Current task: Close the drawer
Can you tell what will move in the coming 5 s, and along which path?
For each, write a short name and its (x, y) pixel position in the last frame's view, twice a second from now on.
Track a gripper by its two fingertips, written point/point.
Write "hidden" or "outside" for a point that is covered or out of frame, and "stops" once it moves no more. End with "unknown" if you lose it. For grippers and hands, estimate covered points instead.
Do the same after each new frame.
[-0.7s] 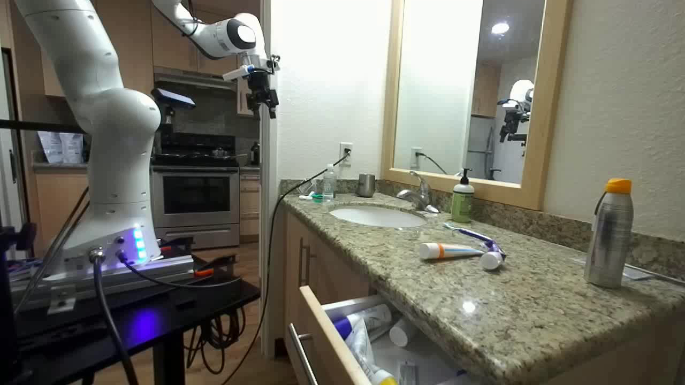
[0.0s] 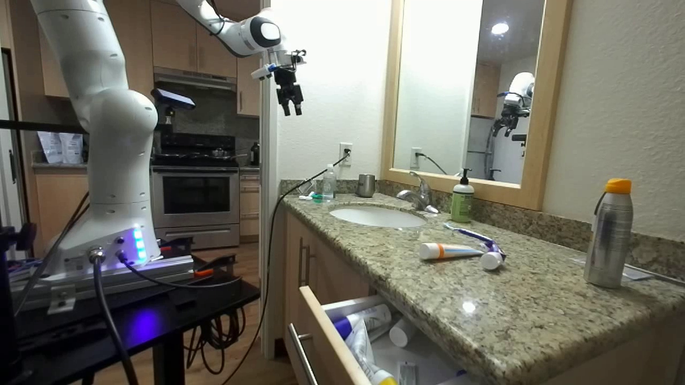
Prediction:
gripper: (301, 114)/(290, 115) (347, 112)/(342, 113) (353, 112)/(349, 114) (375, 128)/(378, 131) (386, 163)/(396, 170) (388, 163)/(398, 167) (388, 221)/(405, 225) (343, 320)/(367, 327) (335, 325)/(345, 336) (335, 319)/(344, 332) (281, 370)/(292, 367)

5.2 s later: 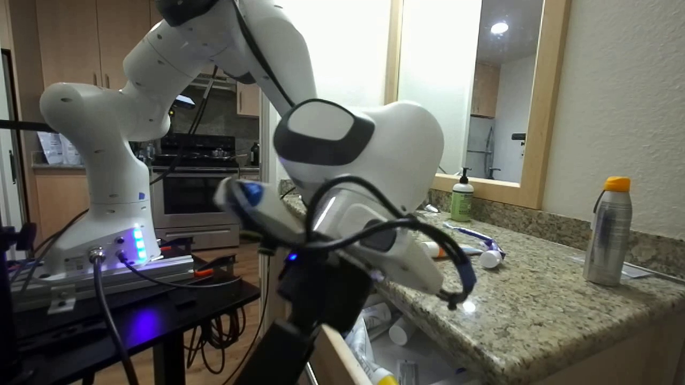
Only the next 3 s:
wooden drawer with metal handle: (375, 349) (375, 349) (391, 348) (410, 347) (423, 345) (430, 344) (430, 344)
gripper: outside outside outside outside/(342, 348) (381, 377)/(378, 323) outside/(397, 368) (392, 384)/(401, 322)

